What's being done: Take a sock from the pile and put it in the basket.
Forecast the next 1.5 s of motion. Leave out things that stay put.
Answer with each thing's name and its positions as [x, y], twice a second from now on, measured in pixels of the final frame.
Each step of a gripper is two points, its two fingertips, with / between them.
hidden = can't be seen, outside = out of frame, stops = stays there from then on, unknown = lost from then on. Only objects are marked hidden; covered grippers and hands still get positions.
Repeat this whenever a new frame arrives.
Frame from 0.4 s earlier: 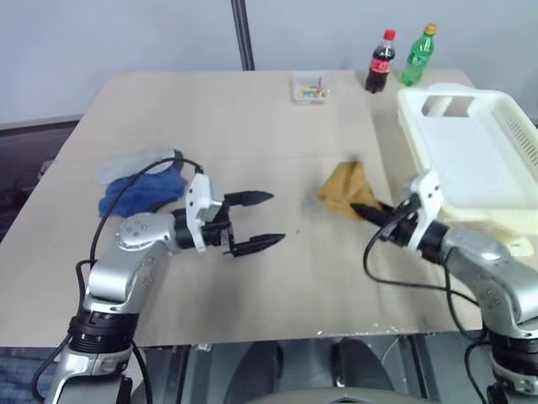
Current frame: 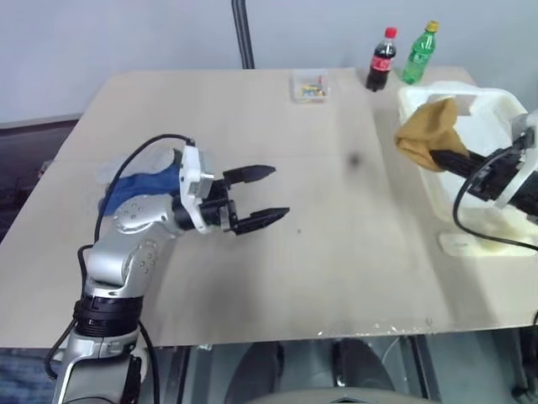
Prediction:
mustard brown sock: [431, 135] [473, 157] [483, 163] [469, 161]
left gripper: [276, 169]/[290, 210] [282, 157]/[297, 195] [282, 157]/[297, 196] [261, 169]/[279, 204]
right gripper: [430, 152]/[433, 149] [473, 167]/[477, 163] [477, 187]/[496, 171] [454, 186]/[474, 158]

